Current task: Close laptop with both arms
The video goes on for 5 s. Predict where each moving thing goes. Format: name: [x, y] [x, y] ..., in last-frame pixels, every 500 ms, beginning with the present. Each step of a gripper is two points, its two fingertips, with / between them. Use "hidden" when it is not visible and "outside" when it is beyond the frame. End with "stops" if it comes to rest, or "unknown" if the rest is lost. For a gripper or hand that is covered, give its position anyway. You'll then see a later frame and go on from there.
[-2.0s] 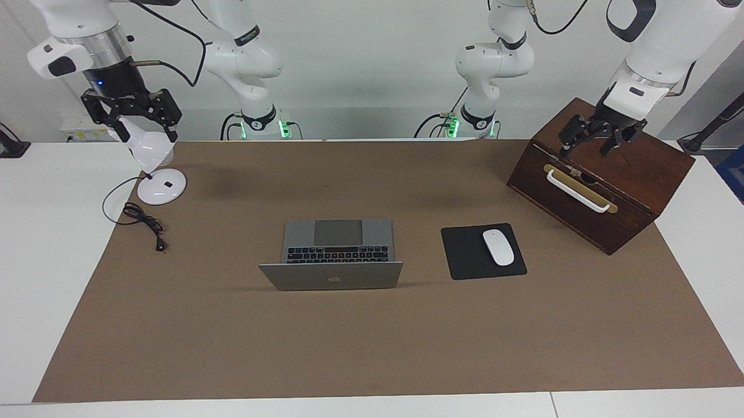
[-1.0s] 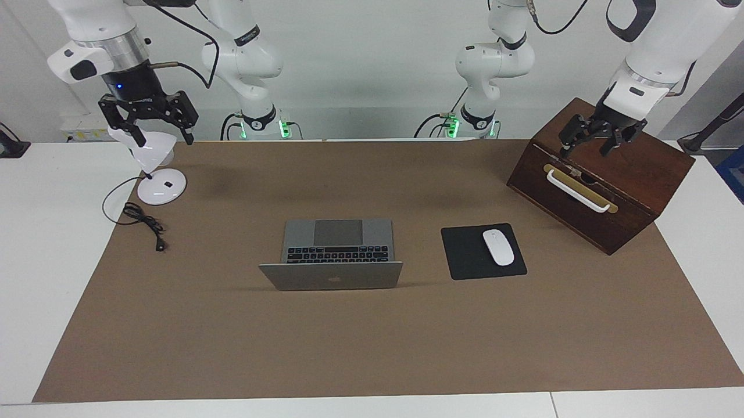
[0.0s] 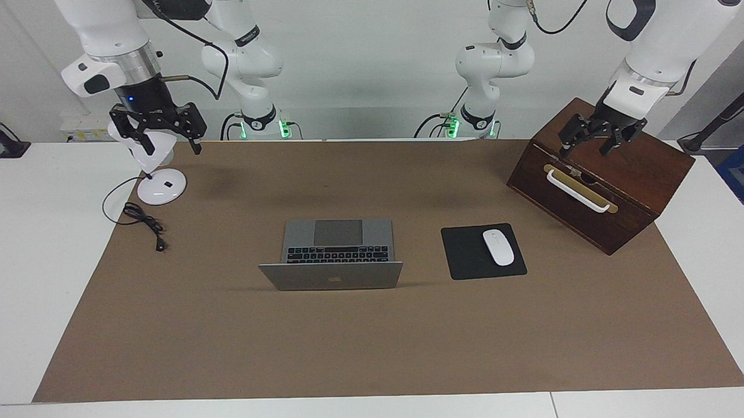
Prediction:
robot's left gripper: [565, 154]/[602, 152] [573, 157]/[588, 156] [579, 158]/[580, 158] [556, 175]/[556, 175] [506, 192]/[507, 192] [449, 205]/[449, 205] [404, 218]/[404, 218] [385, 230]/[386, 230] stops
robot's right gripper: [153, 153]/[197, 152] [151, 152]/[194, 152] [134, 155]/[175, 157] [129, 207]/[142, 207] [128, 250]/[129, 250] [146, 305]/[146, 305] [218, 309]/[218, 309] [236, 306]/[236, 306] [271, 298]/[271, 298] [288, 292]/[289, 292] [300, 278]/[300, 277]

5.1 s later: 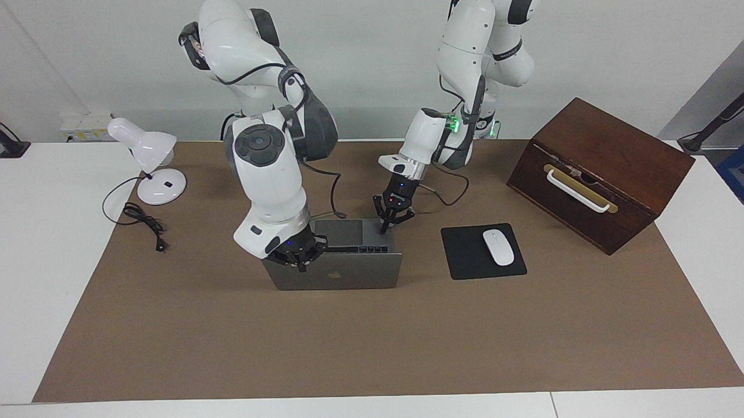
robot's right gripper: [302, 270]/[302, 270] [311, 246]/[312, 246] [314, 233]/[314, 233] [315, 236]/[316, 236] [316, 239]/[316, 239] [317, 243]/[317, 243] [317, 243]/[317, 243] [297, 241]/[297, 241] [219, 234]/[223, 234] [162, 211]/[201, 210] [153, 193]/[195, 194]

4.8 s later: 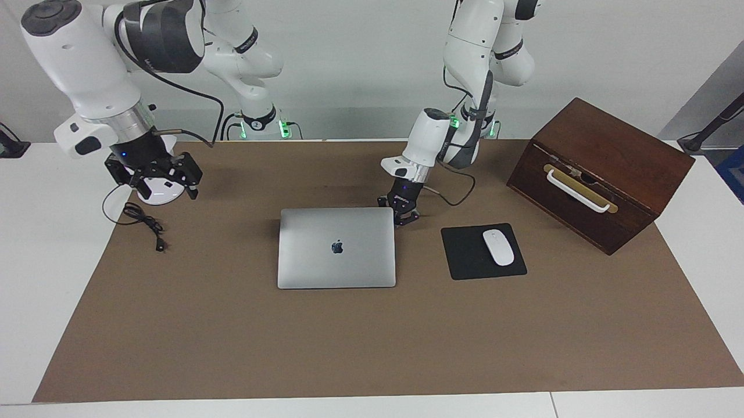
robot's left gripper: [388, 234]/[388, 234] [398, 234]/[398, 234] [411, 222]/[412, 222] [418, 209]/[418, 209] [433, 201]/[433, 201] [452, 191]/[453, 191] [491, 179]/[492, 179] [538, 161]/[538, 161] [563, 157]/[584, 156] [564, 155]/[601, 153] [574, 160]/[612, 158]
robot's right gripper: [150, 197]/[193, 197] [156, 186]/[197, 188] [150, 171]/[192, 174] [147, 165]/[190, 168] stops

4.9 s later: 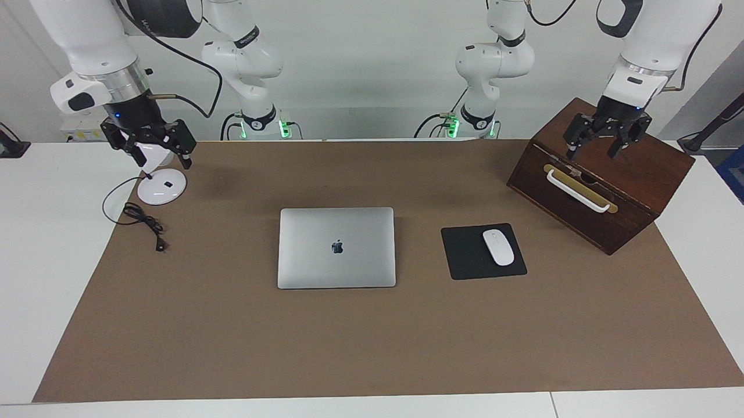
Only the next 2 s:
robot's right gripper: [145, 164]/[187, 167] [142, 163]/[185, 165] [140, 161]/[182, 164] [139, 161]/[182, 164] [127, 161]/[172, 164]

